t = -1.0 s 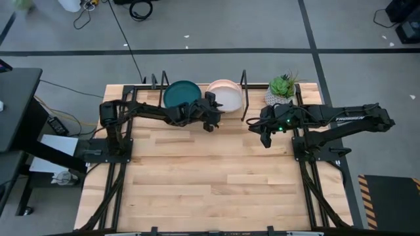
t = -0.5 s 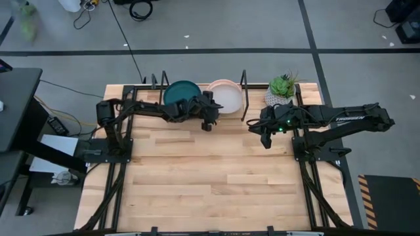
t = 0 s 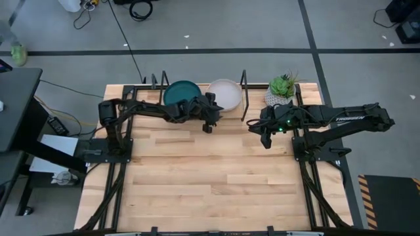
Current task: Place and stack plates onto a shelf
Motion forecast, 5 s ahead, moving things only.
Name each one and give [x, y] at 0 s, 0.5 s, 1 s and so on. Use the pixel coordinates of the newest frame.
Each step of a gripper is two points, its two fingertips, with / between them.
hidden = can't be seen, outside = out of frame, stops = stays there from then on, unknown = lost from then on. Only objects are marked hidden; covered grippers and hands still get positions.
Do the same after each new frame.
robot's left gripper: [223, 108]/[222, 115] [224, 102]/[224, 109] [226, 100]/[227, 107] [224, 100]/[225, 107] [221, 111]/[221, 117] [192, 119]/[192, 124] [175, 120]/[176, 125] [166, 119]/[168, 124] stops
robot's right gripper: [249, 130]/[249, 129] [249, 131]/[249, 129] [247, 130]/[248, 129] [247, 130]/[247, 128] [247, 133]/[247, 131] [246, 131]/[246, 129] [254, 128]/[254, 127] [259, 128]/[259, 128] stops

